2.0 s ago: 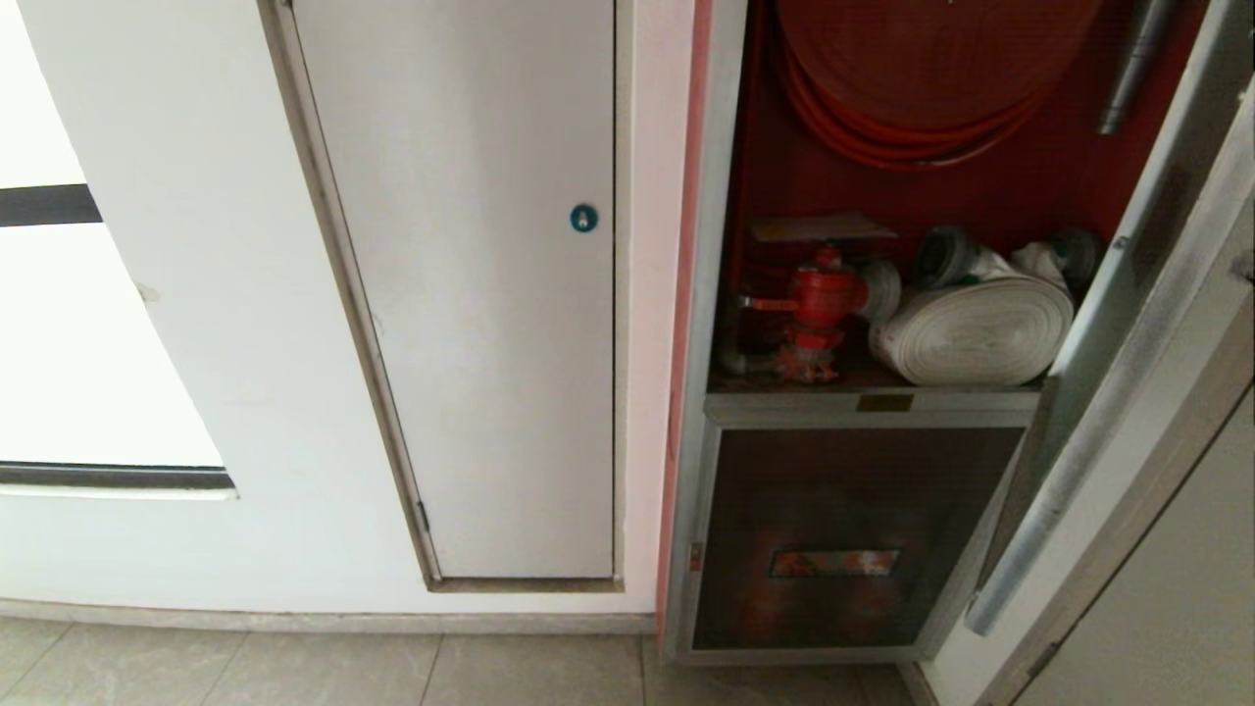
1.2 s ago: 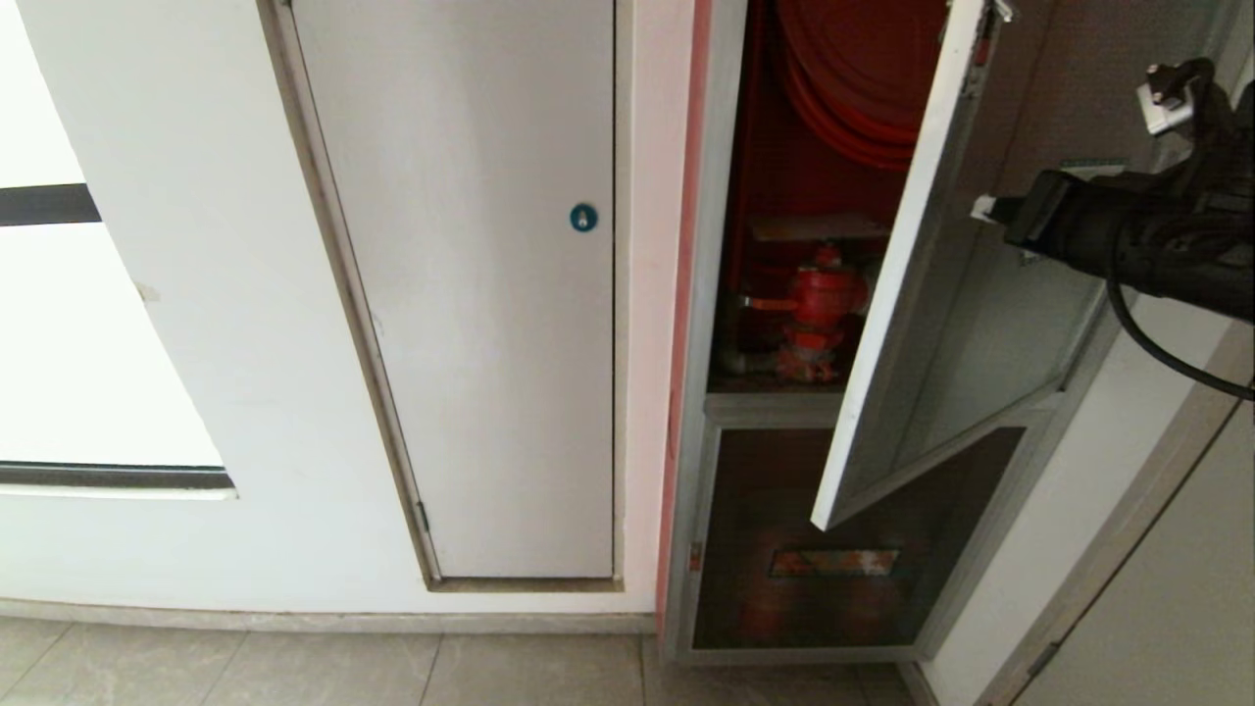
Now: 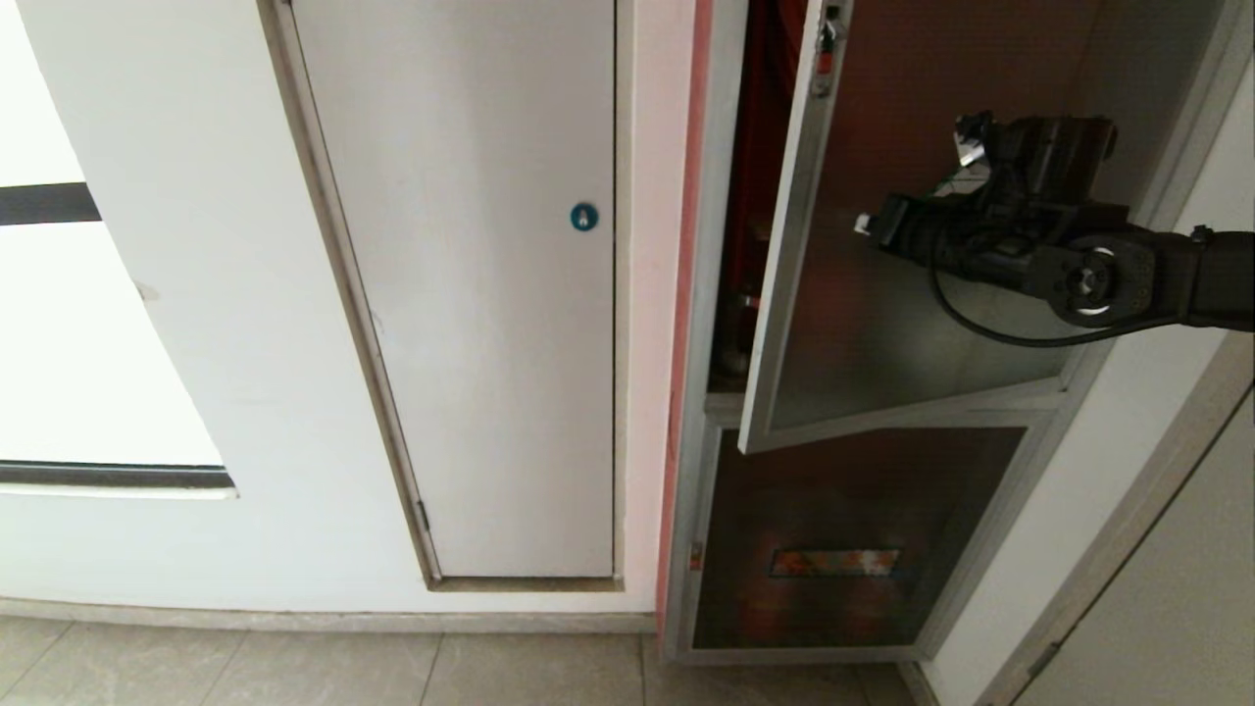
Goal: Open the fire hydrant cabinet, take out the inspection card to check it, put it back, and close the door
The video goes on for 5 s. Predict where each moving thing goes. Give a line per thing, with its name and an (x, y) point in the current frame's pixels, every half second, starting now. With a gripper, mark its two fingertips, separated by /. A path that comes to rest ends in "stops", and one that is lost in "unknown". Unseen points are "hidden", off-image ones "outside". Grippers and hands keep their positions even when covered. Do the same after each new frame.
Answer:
metal-framed frosted hydrant cabinet door: (975, 202) (975, 202) (975, 202) (975, 202) (975, 202) (975, 202) (975, 202) (975, 202) (975, 202) (981, 205) (1011, 220)

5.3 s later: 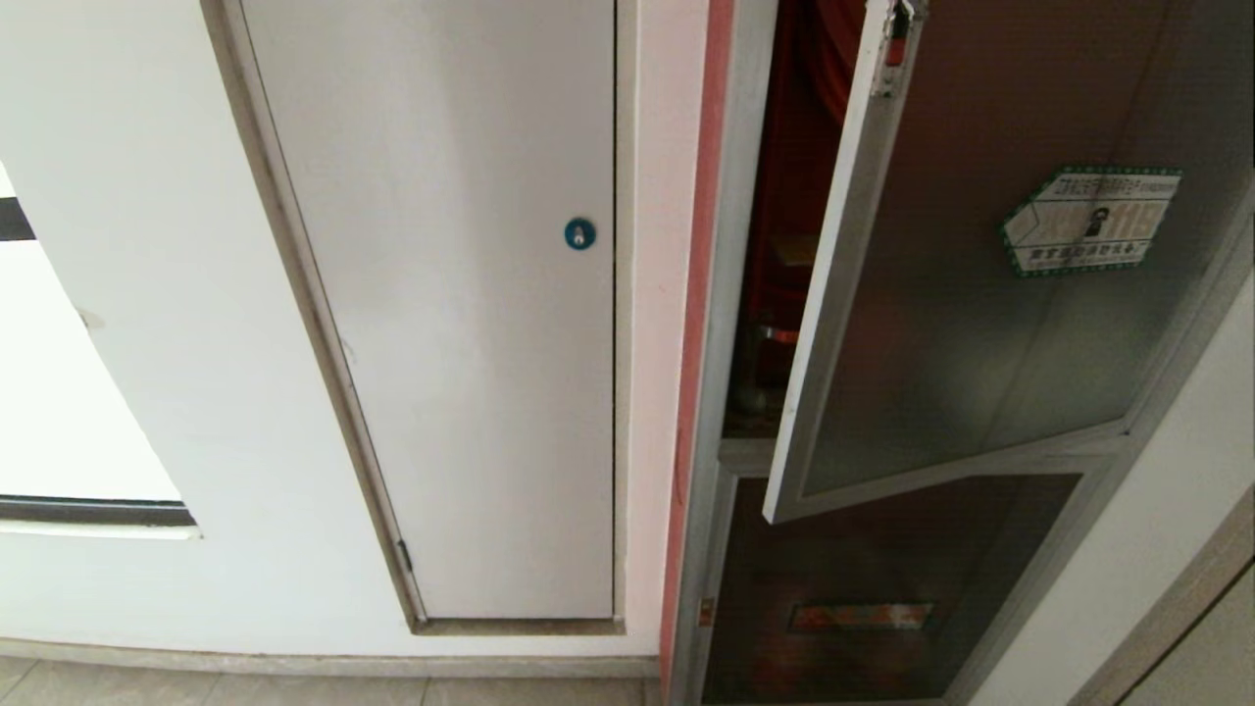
metal-framed frosted hydrant cabinet door: (1031, 229) (1071, 287) (1117, 382) (1124, 396) (1124, 396) (1124, 396) (1124, 396) (1124, 396) (1124, 396) (1124, 396) (1103, 361)

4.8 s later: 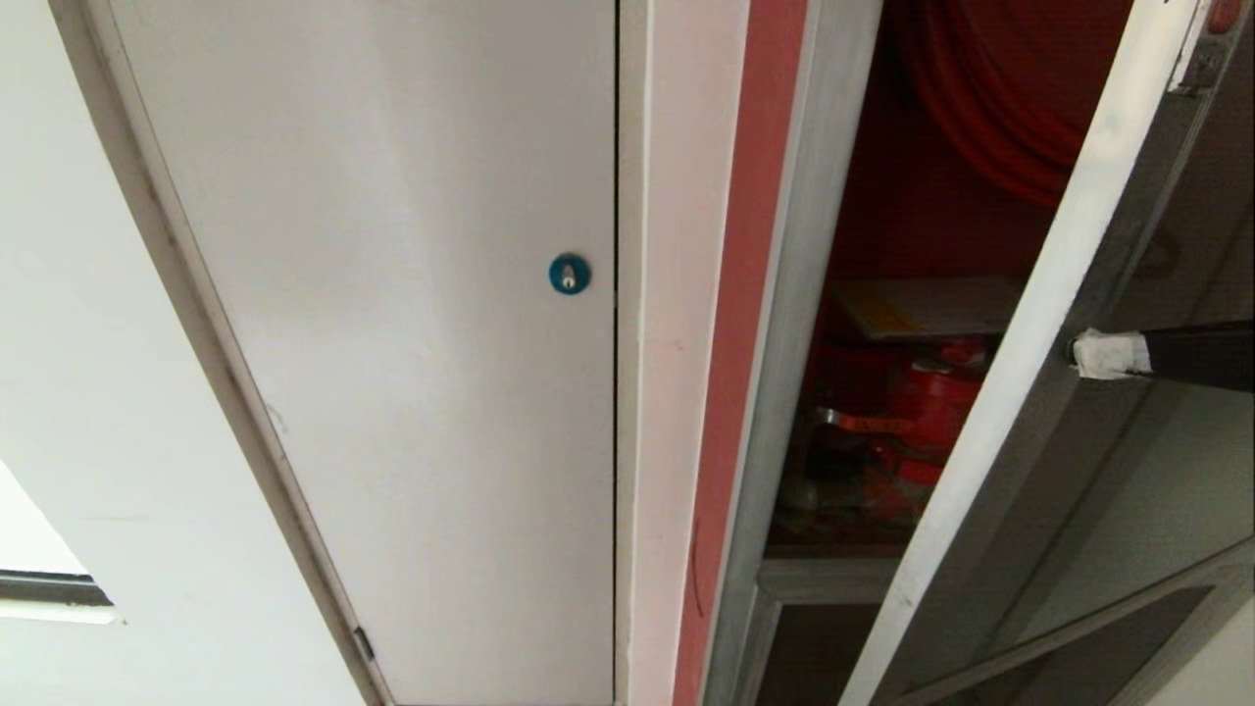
metal-framed frosted hydrant cabinet door: (1124, 396) (1071, 315) (1055, 299) (1041, 288) stops
black gripper with white tips: (1079, 343)/(1079, 363) (944, 281)/(944, 297) (890, 263)/(890, 278) (854, 247)/(854, 261) (860, 236)/(860, 250) (884, 195)/(884, 211) outside outside outside outside outside

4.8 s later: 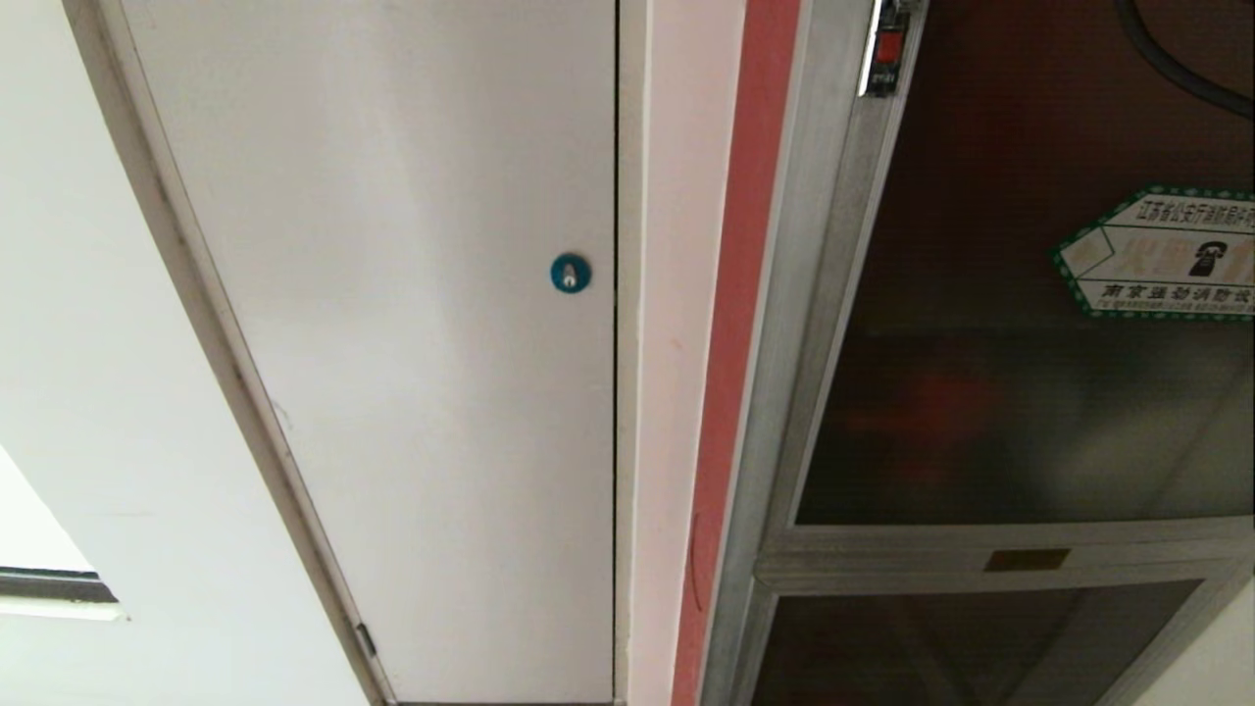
black gripper with white tips: outside outside outside outside outside outside (902, 0)/(902, 6) (894, 2)/(894, 12) (892, 10)/(892, 25) (881, 18)/(881, 34) (883, 23)/(883, 38)

